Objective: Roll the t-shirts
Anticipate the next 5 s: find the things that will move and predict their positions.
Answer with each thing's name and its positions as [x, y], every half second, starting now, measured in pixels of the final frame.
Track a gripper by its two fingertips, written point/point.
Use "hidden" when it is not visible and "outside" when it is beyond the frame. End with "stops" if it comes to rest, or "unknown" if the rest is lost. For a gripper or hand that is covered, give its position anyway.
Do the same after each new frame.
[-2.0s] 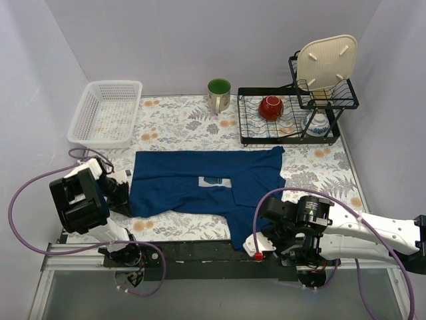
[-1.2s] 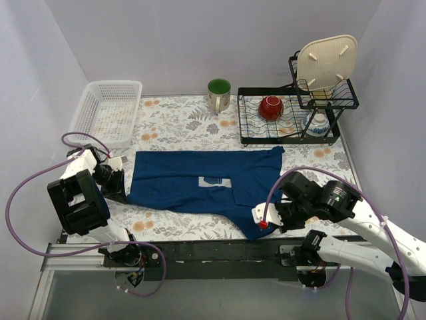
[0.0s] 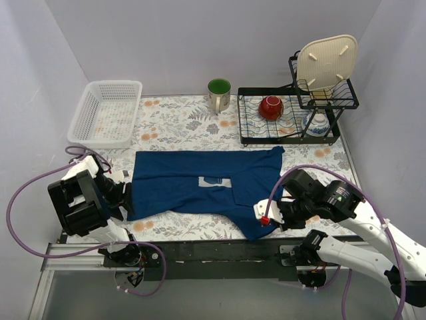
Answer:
blue t-shirt: [211, 185] [211, 185] [211, 185] [211, 183] [210, 181] [209, 178] [210, 173] stops
robot's left gripper: [124, 219]/[135, 215] [131, 221]/[134, 220] [127, 214]/[128, 214] [125, 204]/[127, 204] [125, 198]/[126, 197] [125, 195]/[126, 195] [131, 181]/[133, 181] [130, 176]/[132, 176] [130, 172]/[132, 171] [130, 169]/[131, 169] [124, 166]/[134, 165]
robot's right gripper: [278, 225]/[278, 225] [275, 225]/[275, 225] [279, 225]/[279, 225] [283, 212]/[283, 212] [284, 196]/[284, 196] [284, 172]/[284, 172] [284, 153]/[284, 153] [283, 149]/[283, 149] [279, 145]/[279, 145] [276, 144]/[276, 144] [271, 139]/[275, 131]

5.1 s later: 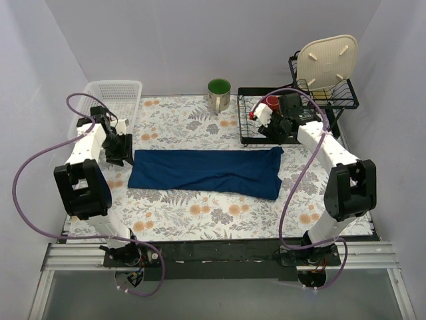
blue t-shirt: [209, 171] [209, 171] [209, 171] [209, 173] [209, 180] [209, 187] stops
robot's left gripper: [124, 165]/[133, 164] [132, 177]/[139, 177] [131, 183]/[138, 183] [132, 183]/[136, 183] [133, 187]/[134, 187] [125, 206]/[132, 207] [174, 152]/[181, 159] [252, 172]/[254, 178] [258, 185]/[260, 189] [256, 178]/[257, 179] [224, 153]/[230, 157]
robot's right gripper: [272, 139]/[277, 130] [279, 181]/[281, 172] [275, 196]/[276, 185] [274, 204]/[274, 191] [276, 195]/[276, 194] [283, 204]/[283, 198] [290, 164]/[295, 153] [305, 136]/[321, 131] [308, 138]/[324, 135] stops

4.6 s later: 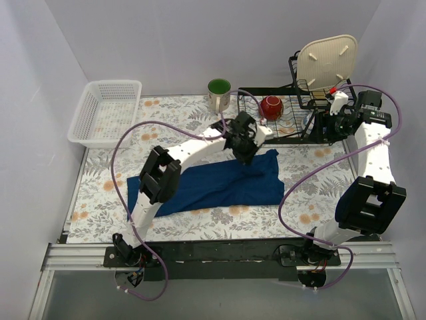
blue t-shirt: [209, 187] [209, 187] [209, 187] [182, 184] [155, 181] [154, 181] [155, 177] [157, 166] [158, 160] stops
robot's left gripper: [250, 163]/[251, 164] [216, 156]/[222, 161] [151, 183]/[152, 184] [126, 200]/[127, 200] [89, 196]/[90, 197] [149, 164]/[151, 166] [201, 158]/[201, 159] [198, 129]/[199, 129] [177, 111]/[188, 111] [161, 135]/[163, 136] [152, 191]/[153, 192]
robot's right gripper: [308, 139]/[323, 136] [305, 142]/[319, 139] [257, 166]/[261, 160] [241, 170]/[242, 165] [193, 150]/[193, 143] [202, 118]/[207, 107] [245, 118]/[255, 107] [266, 122]/[277, 112] [270, 129]/[281, 119] [249, 135]/[259, 125] [241, 140]/[249, 129]

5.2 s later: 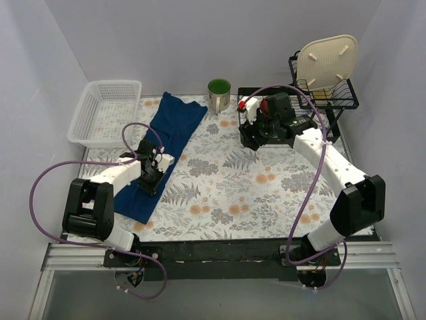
blue t-shirt: [158, 160] [175, 167] [184, 170] [184, 170] [184, 170] [184, 170] [184, 171] [184, 171] [184, 170] [183, 168] [183, 163]
robot's left gripper: [154, 194]/[155, 195] [189, 200]/[190, 201] [200, 186]/[206, 195] [185, 101]/[203, 124] [169, 181]/[168, 202] [168, 218]/[163, 236] [171, 229]/[167, 241] [170, 231]/[167, 241] [170, 233]/[169, 235] [168, 222]/[168, 224] [167, 209]/[167, 211]
robot's right gripper: [243, 144]/[252, 133] [244, 147]/[253, 136] [245, 153]/[256, 136] [235, 148]/[243, 130] [238, 202]/[232, 184] [220, 218]/[211, 207] [220, 228]/[211, 219] [216, 229]/[208, 222] [214, 232]/[213, 231] [216, 225]/[216, 225] [210, 207]/[210, 207]

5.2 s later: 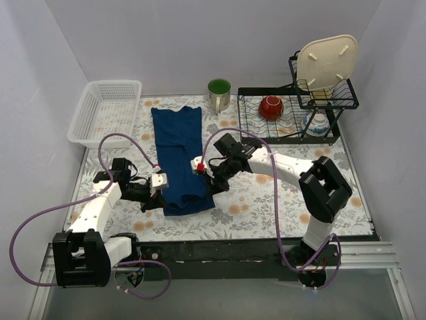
robot's left gripper: [167, 204]/[167, 205] [165, 197]/[165, 199] [159, 181]/[164, 190] [176, 197]/[176, 215] [178, 206]/[178, 214] [184, 203]/[184, 204] [183, 205]/[183, 206] [178, 202]/[180, 210] [174, 199]/[178, 216] [178, 207]/[178, 209] [178, 214]/[179, 215]
robot's right gripper: [206, 195]/[206, 195] [205, 191]/[205, 191] [209, 182]/[209, 174] [219, 174]/[221, 161] [227, 181]/[229, 167] [215, 211]/[212, 193] [205, 213]/[201, 195] [201, 200]/[200, 198] [201, 198]/[201, 197] [203, 202]/[203, 201] [208, 203]/[207, 203]

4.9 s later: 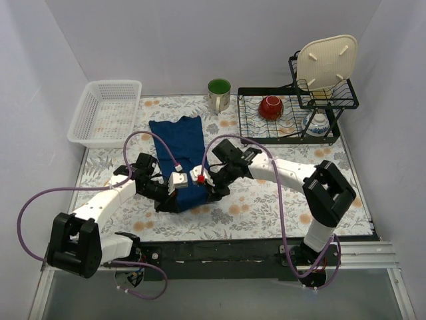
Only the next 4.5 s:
robot's left gripper: [179, 210]/[179, 211] [179, 216]/[179, 217] [178, 215]/[179, 215] [174, 211]/[176, 212] [171, 189]/[175, 204] [180, 200]/[181, 216] [183, 209]/[183, 211] [185, 214]/[185, 215] [186, 208]/[186, 209] [186, 204]/[187, 206]
robot's right gripper: [207, 200]/[206, 199] [211, 210]/[211, 210] [210, 209]/[210, 209] [207, 204]/[207, 204] [206, 203]/[206, 203] [206, 203]/[206, 203] [206, 202]/[206, 202] [226, 184]/[225, 172] [214, 208]/[211, 189] [208, 212]/[205, 193]

